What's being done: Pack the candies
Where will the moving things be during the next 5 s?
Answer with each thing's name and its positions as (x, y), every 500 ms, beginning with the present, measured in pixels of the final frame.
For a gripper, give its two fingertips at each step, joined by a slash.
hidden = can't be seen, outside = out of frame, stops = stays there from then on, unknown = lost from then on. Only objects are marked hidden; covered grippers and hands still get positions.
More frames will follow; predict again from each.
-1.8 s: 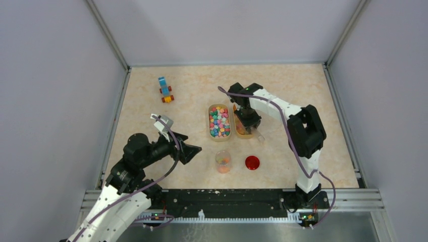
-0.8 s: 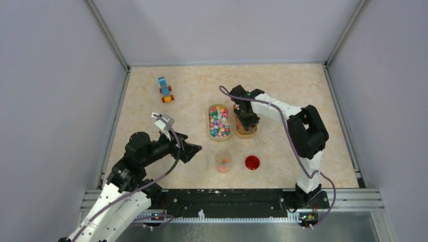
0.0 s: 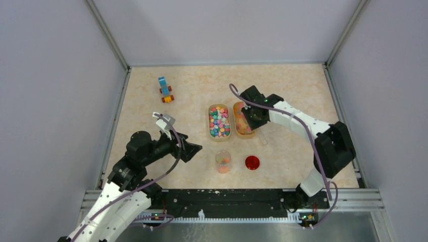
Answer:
clear plastic scoop: (251, 126) (243, 134) (235, 142) (230, 147) (226, 151) (224, 153) (228, 154) (235, 158) (242, 161) stops
robot's right gripper: (253, 128)/(256, 126) (251, 131)/(254, 128) (242, 147)/(244, 143) (236, 156)/(237, 151) (233, 156)/(233, 151) (232, 153)/(232, 147) (234, 154)/(235, 149) (244, 158)/(245, 152) (253, 162)/(253, 157) (253, 161)/(254, 156) (254, 159)/(254, 154)

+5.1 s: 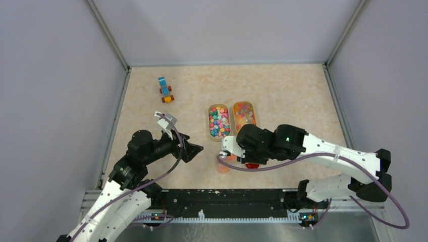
clear plastic scoop: (239, 158) (236, 154) (248, 134) (252, 126) (250, 124) (249, 124) (249, 124) (248, 124) (249, 124) (249, 124) (252, 124)
robot's right gripper: (253, 158)/(253, 152) (252, 156)/(252, 151) (253, 140)/(255, 135) (255, 131)/(259, 128) (252, 133)/(256, 131) (252, 130)/(256, 129) (251, 128)/(255, 127) (249, 126)/(252, 125) (248, 125)/(252, 124) (250, 126)/(254, 125) (252, 126)/(256, 124)

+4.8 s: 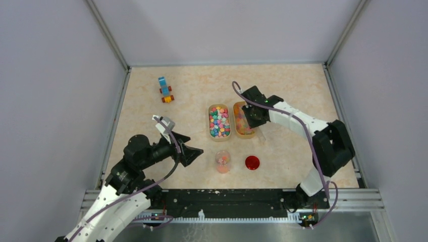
clear plastic scoop: (251, 123) (255, 125) (245, 134) (239, 144) (240, 153) (237, 158) (236, 157) (235, 154) (232, 152) (223, 153) (221, 155)
robot's right gripper: (252, 126)/(255, 125) (254, 126)/(258, 124) (251, 132)/(254, 129) (251, 150)/(252, 145) (256, 156)/(256, 151) (255, 155)/(254, 150) (255, 153)/(254, 148) (254, 151)/(253, 146) (248, 149)/(247, 144) (235, 155)/(235, 150) (230, 158)/(230, 152)

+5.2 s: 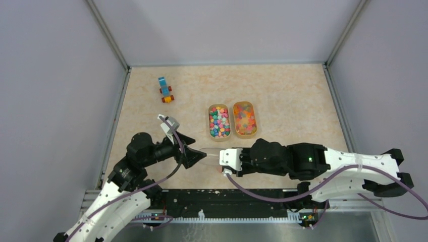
clear plastic scoop: (221, 156) (227, 152) (232, 148) (237, 131) (233, 129) (229, 126) (226, 125) stops
robot's left gripper: (195, 140)/(206, 153) (196, 140)/(206, 152) (187, 136)/(200, 147) (184, 136)/(198, 146) (185, 137)/(199, 148) (186, 138)/(199, 150) stops
robot's right gripper: (230, 159)/(230, 154) (231, 160)/(232, 155) (234, 147)/(235, 142) (234, 132)/(236, 128) (235, 135)/(238, 132) (232, 135)/(235, 132) (229, 135)/(233, 132) (226, 132)/(229, 130) (223, 129)/(227, 127) (224, 132)/(227, 130) (227, 130)/(230, 128)

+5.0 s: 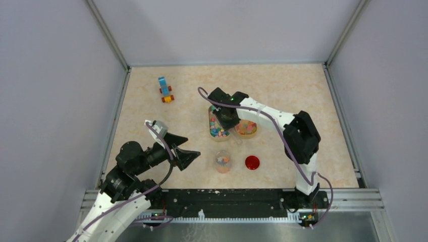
clear plastic scoop: (225, 124) (230, 127) (237, 130) (232, 145) (236, 154) (235, 153) (236, 153) (234, 153) (236, 150) (239, 154) (241, 158)
robot's left gripper: (188, 139)/(200, 151) (188, 138)/(200, 150) (189, 138)/(201, 149) (193, 134)/(205, 145) (199, 136)/(210, 146) (201, 140)/(211, 149) (201, 140)/(212, 150) (202, 141)/(212, 150) (196, 136)/(207, 146) (189, 134)/(202, 145) (187, 135)/(201, 147)
robot's right gripper: (227, 129)/(231, 127) (233, 134)/(236, 131) (240, 137)/(243, 134) (239, 150)/(241, 146) (241, 156)/(242, 152) (241, 155)/(241, 150) (241, 154)/(242, 148) (242, 155)/(242, 150) (243, 153)/(244, 147) (251, 158)/(252, 153) (254, 159)/(254, 154)

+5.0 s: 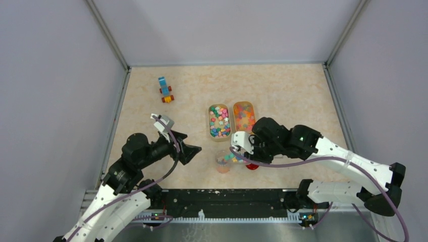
clear plastic scoop: (241, 158) (239, 156) (239, 154) (238, 146) (239, 134) (236, 126) (230, 124) (227, 124) stops
robot's right gripper: (254, 159)/(254, 154) (255, 158)/(255, 153) (254, 156)/(255, 151) (253, 153)/(254, 148) (245, 142)/(246, 138) (239, 133)/(242, 130) (233, 133)/(237, 131) (229, 133)/(233, 131) (227, 132)/(230, 130) (225, 131)/(229, 129) (223, 129)/(227, 127)

